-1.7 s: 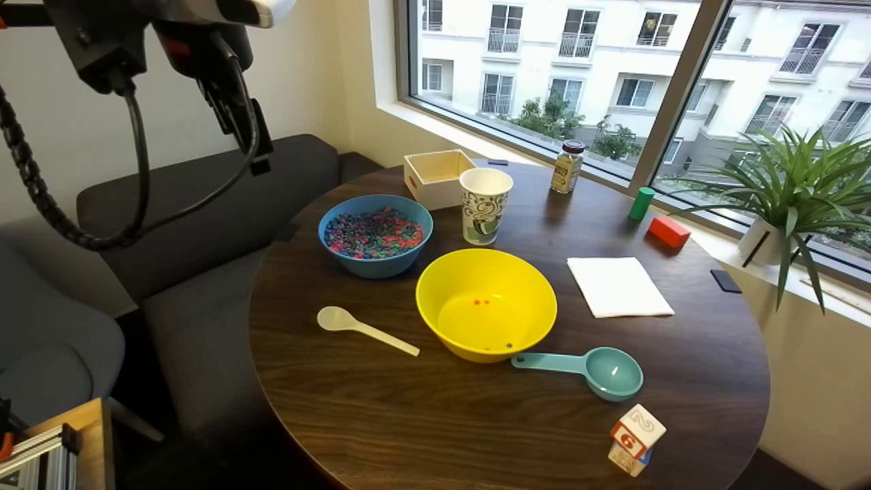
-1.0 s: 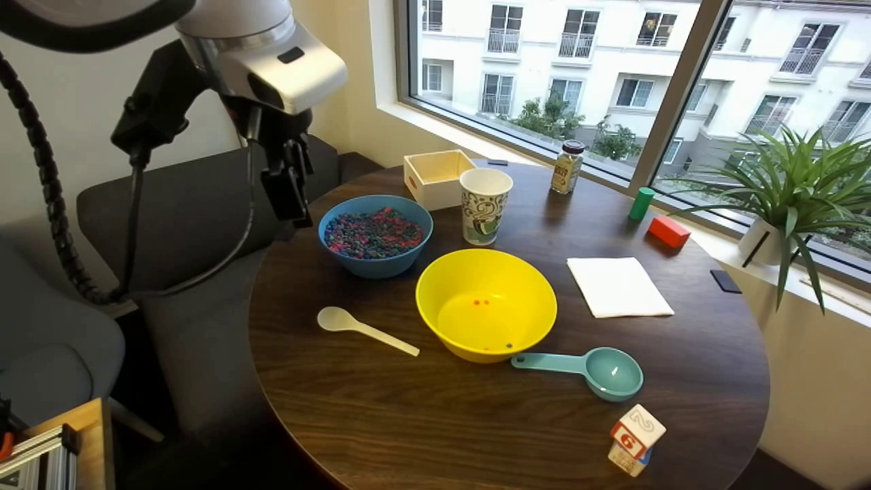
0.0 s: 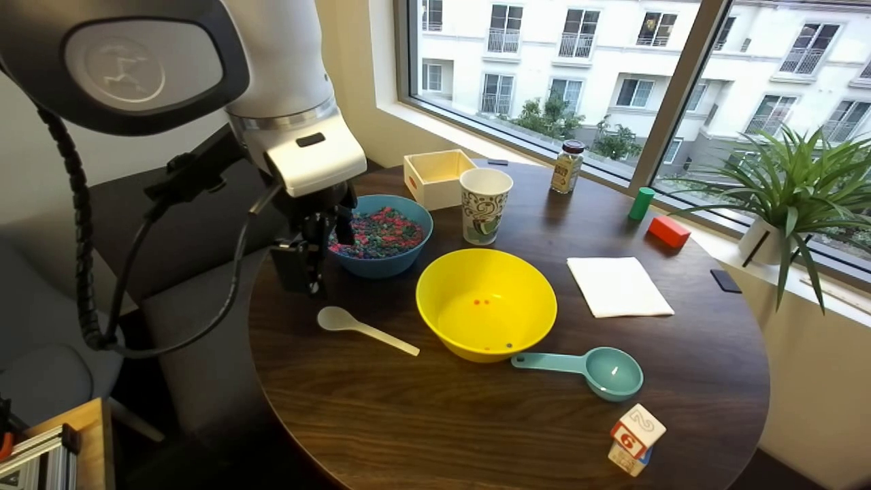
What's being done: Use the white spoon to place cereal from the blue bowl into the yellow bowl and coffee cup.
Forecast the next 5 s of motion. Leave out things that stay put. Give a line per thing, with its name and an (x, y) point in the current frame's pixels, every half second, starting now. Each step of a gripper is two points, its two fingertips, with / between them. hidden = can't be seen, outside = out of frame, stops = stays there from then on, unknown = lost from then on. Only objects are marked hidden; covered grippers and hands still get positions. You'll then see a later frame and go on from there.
white spoon: (365, 329) (365, 329) (365, 329) (365, 329) (365, 329) (367, 327) (368, 323) (362, 313) (350, 298) (339, 284) (347, 265)
gripper: (322, 298)/(346, 247) (335, 333)/(372, 283) (357, 351)/(390, 303) (369, 346)/(396, 301) (371, 353)/(397, 310) (382, 343)/(394, 324) (387, 338)/(391, 331) (376, 329)/(381, 323) (350, 311)/(357, 305) (351, 289)/(358, 283) (363, 276)/(370, 270)

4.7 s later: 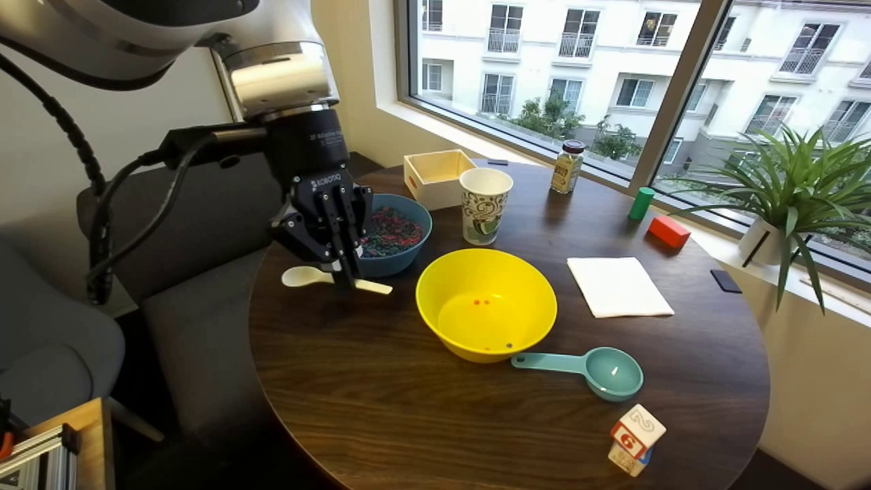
white spoon: (335, 279) (355, 259) (388, 238) (392, 230) (397, 222) (398, 219) (403, 219) (410, 216) (404, 220) stops
gripper: (351, 289)/(358, 283) (372, 263)/(378, 258) (407, 235)/(411, 232) (418, 208)/(421, 206) (413, 209)/(416, 208) (414, 208)/(417, 207) (417, 210)/(419, 208) (423, 205)/(426, 203) (417, 209)/(419, 208) stops

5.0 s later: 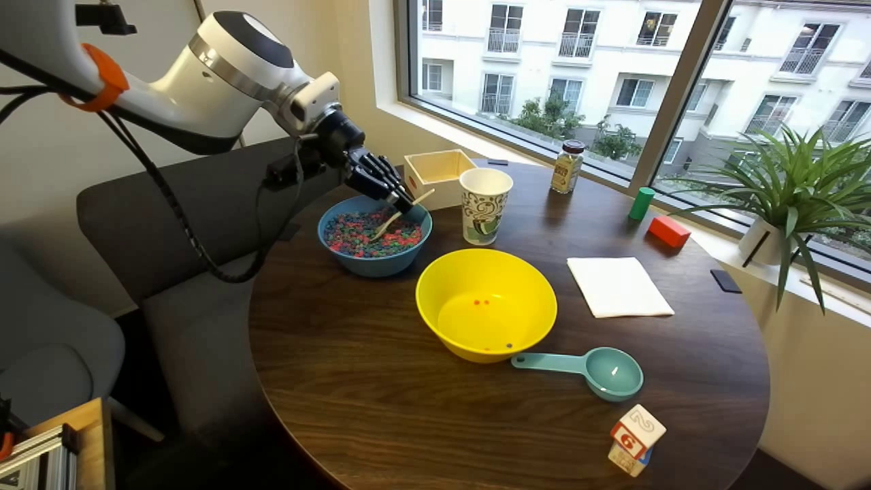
white spoon: (397, 218) (400, 219) (403, 218) (401, 213) (399, 205) (401, 203) (411, 196) (424, 197) (460, 220) (490, 240) (515, 242)
gripper: (410, 208)/(412, 206) (413, 213)/(416, 210) (416, 216)/(419, 212) (415, 213)/(417, 209) (415, 200)/(417, 196) (416, 202)/(420, 198) (428, 196)/(432, 191) (439, 197)/(443, 192) (475, 218)/(480, 212) (509, 244)/(515, 238) (535, 241)/(540, 235)

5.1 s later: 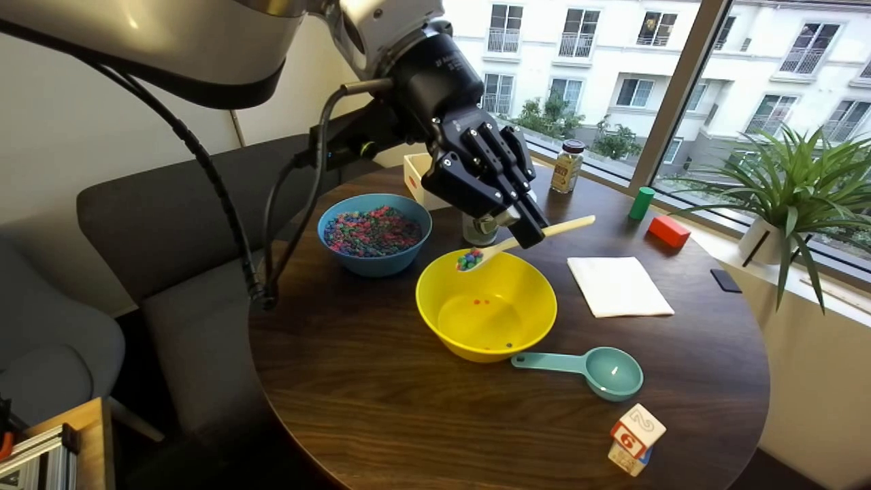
white spoon: (521, 241) (531, 239) (538, 234) (546, 229) (546, 232) (542, 225) (541, 192) (543, 163) (557, 138) (569, 107) (557, 112)
gripper: (540, 240)/(545, 234) (550, 238)/(555, 233) (558, 231)/(563, 225) (564, 223)/(569, 218) (567, 225)/(572, 221) (560, 229)/(566, 224) (557, 182)/(564, 176) (558, 164)/(565, 158) (576, 138)/(582, 132) (594, 95)/(596, 90) (568, 107)/(568, 104)

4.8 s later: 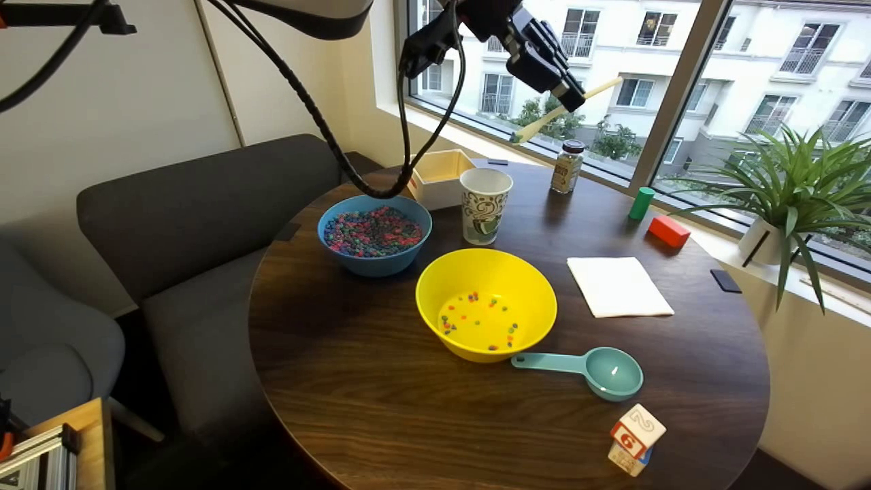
white spoon: (563, 109) (548, 116) (533, 124) (533, 120) (532, 116) (531, 113) (529, 108) (527, 104) (522, 102) (511, 102) (495, 103)
gripper: (581, 105)/(582, 101) (553, 111)/(553, 108) (550, 116)/(550, 114) (551, 108)/(550, 107) (552, 102)/(551, 102) (547, 98)/(546, 99) (545, 92)/(544, 93) (542, 87)/(541, 88) (542, 85)/(541, 87) (548, 84)/(547, 85) (504, 103)/(503, 102)

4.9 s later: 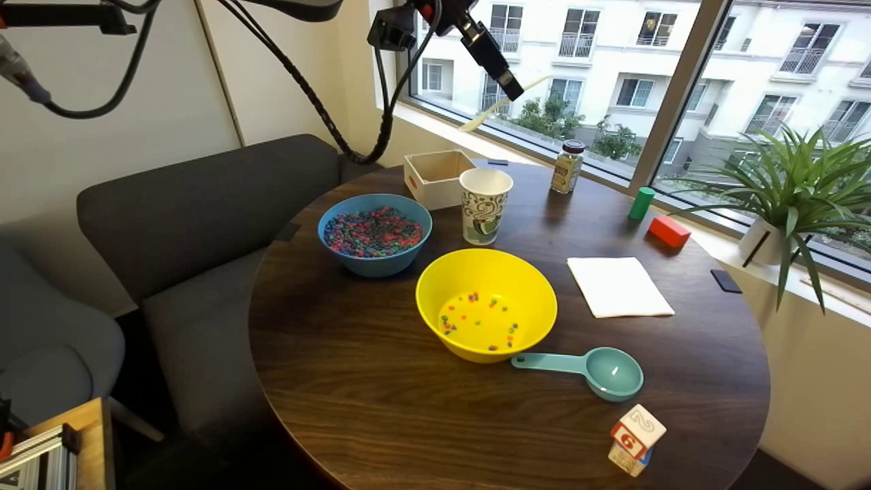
white spoon: (502, 102) (474, 106) (445, 109) (417, 118) (391, 137) (372, 169) (353, 200) (336, 231) (336, 269) (335, 308) (338, 336)
gripper: (521, 95)/(520, 94) (502, 103)/(502, 102) (483, 112)/(483, 110) (432, 117)/(434, 114) (410, 147)/(413, 144) (385, 182)/(389, 179) (359, 232)/(364, 228) (359, 243)/(363, 238) (356, 304)/(361, 299) (349, 334)/(355, 329) (351, 353)/(358, 348)

